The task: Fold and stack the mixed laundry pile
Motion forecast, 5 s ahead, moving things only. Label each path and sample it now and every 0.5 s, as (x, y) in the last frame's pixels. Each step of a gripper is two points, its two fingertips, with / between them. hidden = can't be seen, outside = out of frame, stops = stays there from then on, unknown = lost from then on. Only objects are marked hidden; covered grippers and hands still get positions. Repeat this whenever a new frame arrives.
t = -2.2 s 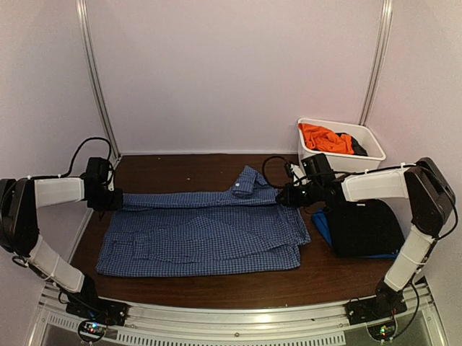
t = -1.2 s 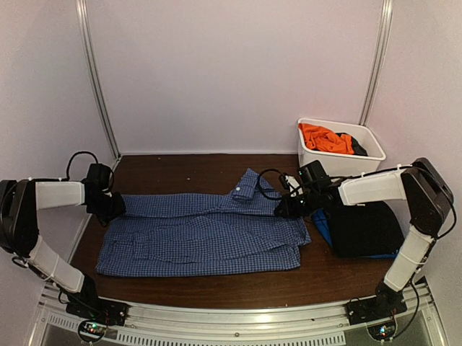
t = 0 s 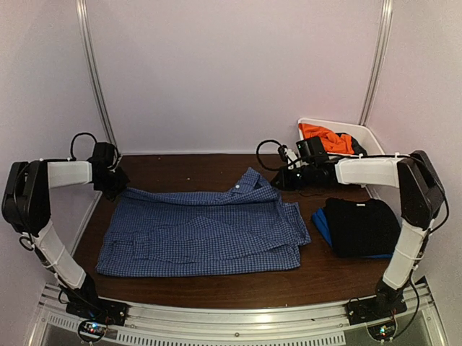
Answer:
robot's left gripper: (123, 187)/(123, 187) (125, 177)/(125, 177) (120, 196)/(120, 196) (122, 200)/(122, 200) (123, 201)/(123, 201) (123, 201)/(123, 201) (117, 200)/(117, 200) (118, 221)/(118, 221) (118, 223)/(118, 223) (124, 193)/(135, 188) (136, 198)/(147, 194)
robot's right gripper: (272, 183)/(272, 183) (273, 178)/(273, 178) (278, 193)/(278, 193) (270, 211)/(276, 211) (268, 214)/(274, 214) (271, 208)/(271, 208) (275, 199)/(275, 199) (277, 213)/(277, 213) (277, 214)/(277, 214) (264, 186)/(276, 186) (253, 210)/(262, 211)

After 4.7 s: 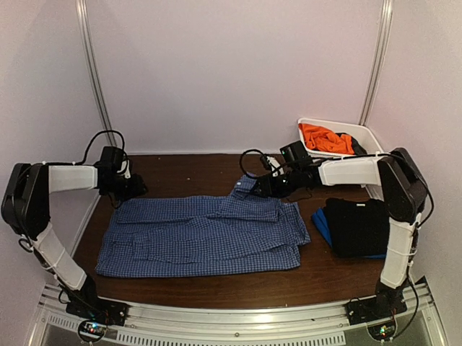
robot's left gripper: (136, 194)/(148, 190) (128, 201)/(140, 196) (132, 181)/(146, 176) (132, 180)/(146, 175) (135, 171)/(149, 167) (173, 170)/(188, 174) (216, 183)/(231, 195) (230, 170)/(230, 170) (229, 178)/(242, 190) (229, 169)/(232, 172) (224, 175)/(224, 175)
robot's right gripper: (251, 193)/(261, 193) (259, 212)/(269, 212) (251, 181)/(264, 181) (251, 192)/(259, 194) (248, 172)/(248, 172) (241, 162)/(241, 162) (240, 163)/(240, 163) (240, 166)/(240, 166) (241, 163)/(241, 163) (240, 165)/(240, 165) (244, 159)/(249, 162)

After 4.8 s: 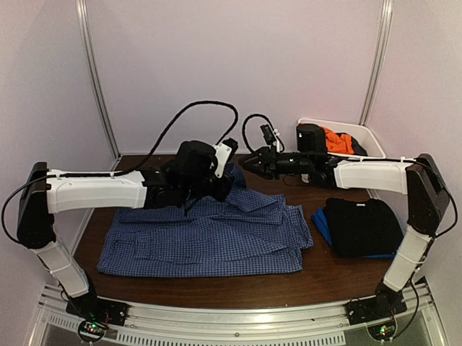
robot's left gripper: (230, 175)/(230, 175) (222, 180)/(222, 180) (241, 215)/(241, 215) (240, 210)/(240, 210) (257, 199)/(257, 199) (198, 195)/(198, 195) (145, 209)/(145, 209) (114, 210)/(128, 184) (171, 210)/(199, 215) (174, 240)/(198, 254) (165, 236)/(170, 239)
robot's right gripper: (239, 162)/(242, 166) (258, 156)/(265, 157) (253, 175)/(259, 174) (247, 191)/(253, 190) (241, 204)/(247, 202) (244, 203)/(253, 201) (251, 200)/(260, 197) (251, 200)/(261, 197) (255, 212)/(265, 209) stops

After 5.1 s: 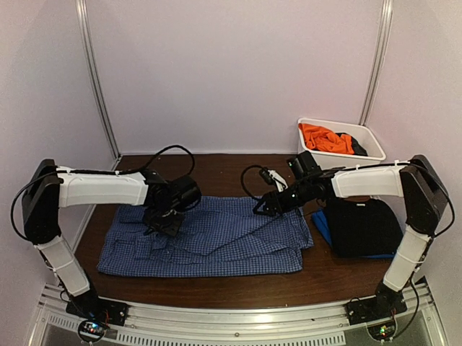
blue checkered shirt: (206, 236) (206, 236) (206, 236) (205, 237) (202, 241) (201, 242) (202, 241) (208, 231) (216, 227) (223, 228) (231, 229)
robot's left gripper: (163, 227)/(164, 228) (139, 204)/(155, 212) (146, 199)/(166, 205) (169, 222)/(185, 228) (169, 229)/(184, 233) (162, 209)/(179, 212) (160, 219)/(176, 223) (157, 219)/(173, 222) (195, 246)/(205, 250) (203, 233)/(217, 236) (204, 215)/(216, 217)
robot's right gripper: (254, 212)/(263, 209) (256, 216)/(265, 213) (260, 222)/(269, 220) (258, 231)/(267, 229) (238, 192)/(247, 189) (253, 184)/(263, 181) (258, 221)/(264, 219) (251, 187)/(256, 186) (254, 180)/(260, 179) (255, 175)/(263, 173) (260, 199)/(267, 198)

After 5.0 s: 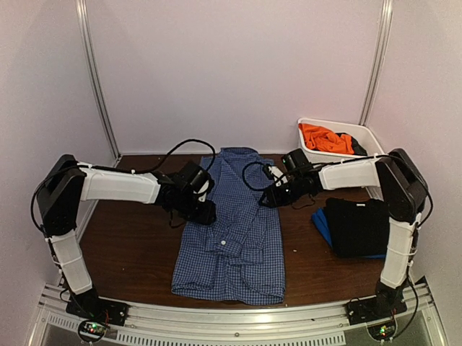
blue checkered shirt: (232, 229) (232, 226) (232, 221) (232, 216) stops
robot's left gripper: (204, 217)/(215, 219) (195, 221)/(206, 222) (183, 217)/(196, 218) (176, 269)/(188, 270) (185, 267)/(195, 268) (186, 248)/(198, 250) (204, 257)/(215, 259) (203, 255)/(214, 256) (210, 262)/(221, 266) (218, 261)/(227, 264) (218, 266)/(218, 266)
robot's right gripper: (260, 202)/(267, 201) (255, 196)/(261, 195) (268, 183)/(276, 182) (290, 246)/(298, 246) (285, 249)/(292, 250) (271, 231)/(278, 228) (248, 253)/(256, 249) (246, 260)/(251, 257) (253, 255)/(253, 255) (251, 252)/(251, 252) (249, 253)/(249, 253)

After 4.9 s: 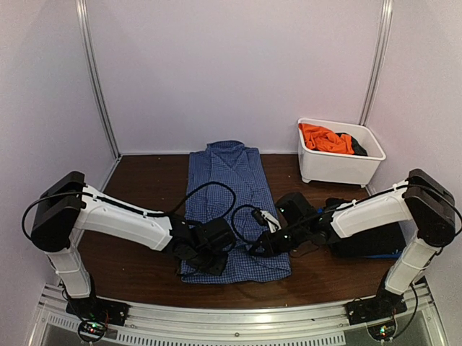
blue checkered shirt: (232, 216) (232, 217) (231, 219) (230, 221) (230, 221) (230, 221) (230, 220) (229, 215) (228, 201) (229, 192) (230, 186)
robot's left gripper: (217, 266)/(219, 267) (221, 258)/(221, 258) (227, 265)/(227, 265) (224, 270)/(229, 271) (188, 264)/(198, 265) (176, 279)/(186, 279) (192, 284)/(192, 284) (195, 260)/(195, 260) (202, 214)/(202, 214) (201, 181)/(201, 181) (198, 186)/(198, 186)
robot's right gripper: (250, 253)/(250, 253) (246, 250)/(246, 250) (242, 264)/(242, 264) (237, 268)/(239, 268) (268, 253)/(273, 253) (278, 269)/(284, 270) (276, 278)/(276, 278) (269, 254)/(269, 254) (259, 215)/(259, 215) (258, 180)/(258, 180) (259, 182)/(260, 183)

